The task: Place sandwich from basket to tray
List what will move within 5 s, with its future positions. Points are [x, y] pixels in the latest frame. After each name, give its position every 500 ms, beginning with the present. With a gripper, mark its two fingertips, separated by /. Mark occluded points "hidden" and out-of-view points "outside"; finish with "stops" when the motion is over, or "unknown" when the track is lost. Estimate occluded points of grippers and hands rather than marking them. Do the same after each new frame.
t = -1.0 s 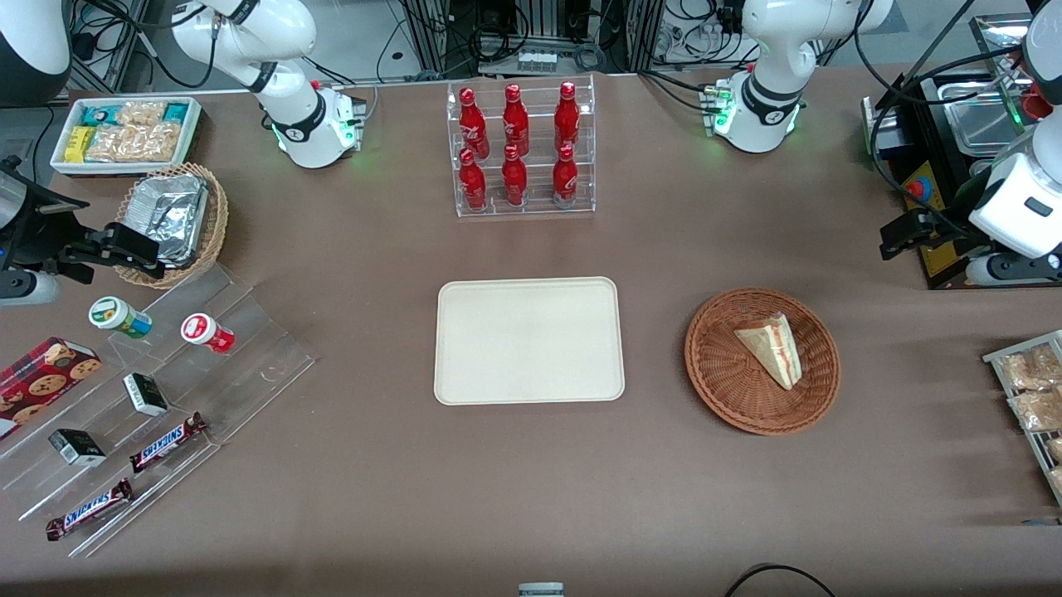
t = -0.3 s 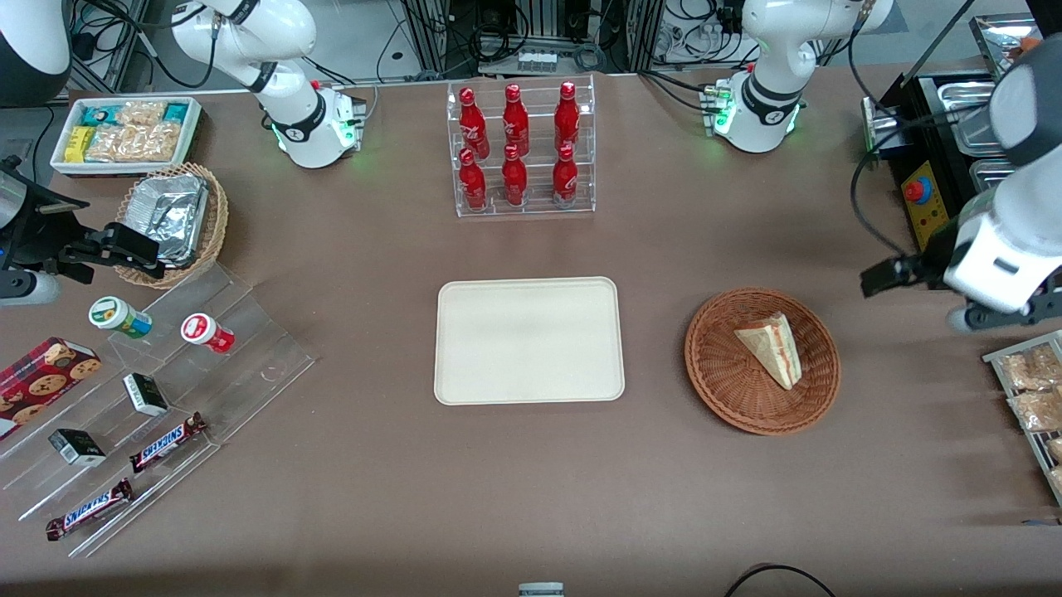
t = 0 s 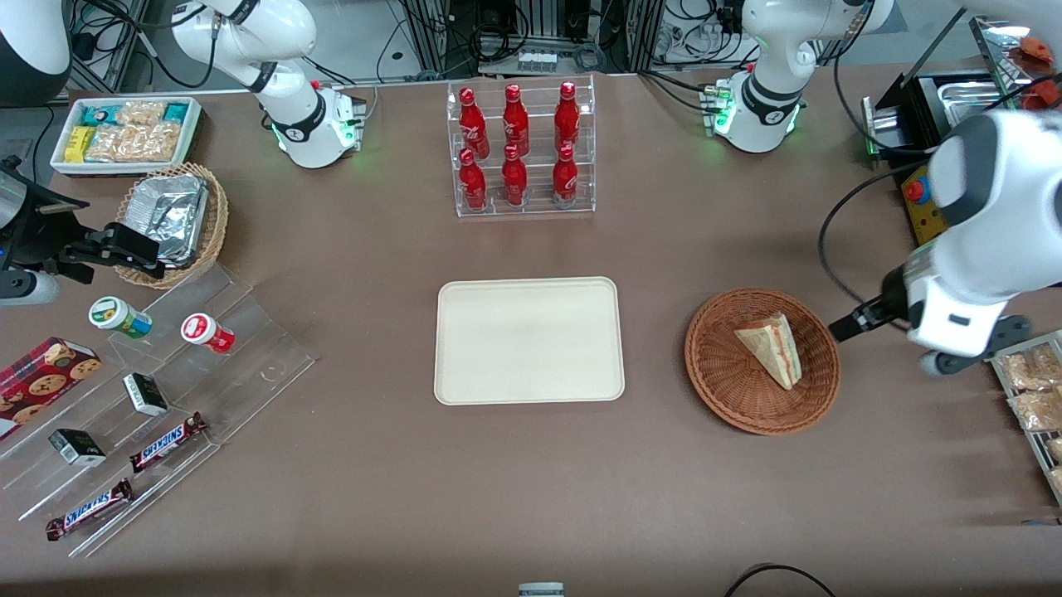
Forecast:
triangular sandwich: [772, 348] [772, 348] [772, 348] [772, 348] [772, 348] [787, 353] [769, 350] [691, 342] [600, 335] [557, 329] [546, 330]
gripper: [835, 334]/[883, 307] [784, 356]/[816, 323] [767, 352]/[795, 322] [764, 344]/[794, 315] [764, 342]/[787, 320] [784, 343]/[792, 335] [772, 329]/[779, 325] [694, 319]/[701, 316] [596, 311]/[604, 309] [553, 308]/[560, 307] [548, 311]/[555, 311]

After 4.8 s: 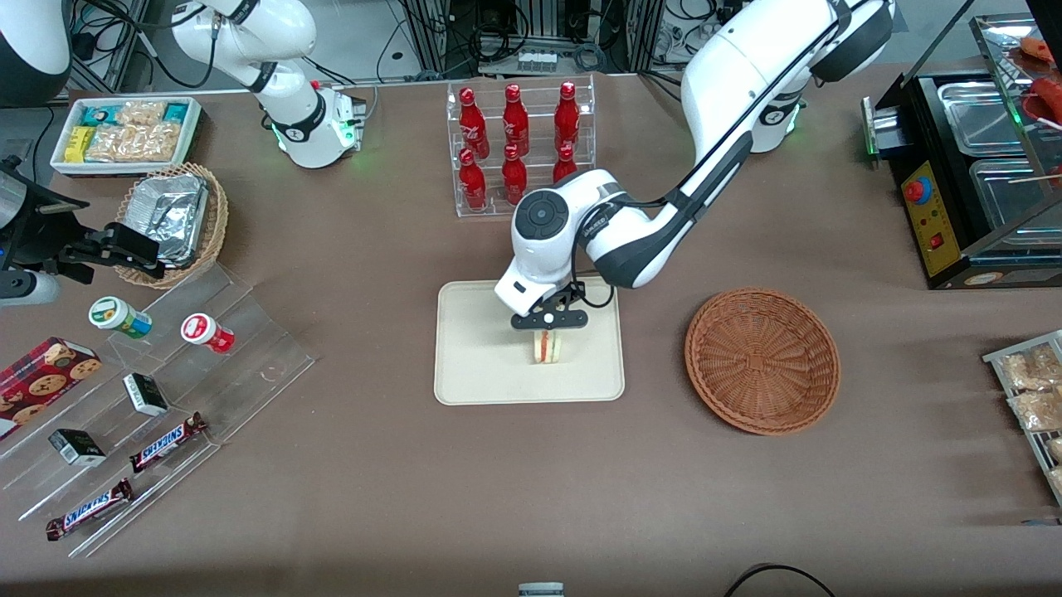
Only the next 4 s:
gripper: [546, 309]/[553, 309] [550, 314]/[556, 313] [546, 315]/[557, 314] [539, 323]/[582, 316] [612, 325]/[663, 306] [677, 305]/[734, 287] [745, 293]/[808, 282] [842, 275]/[909, 272] [907, 265]/[977, 261]

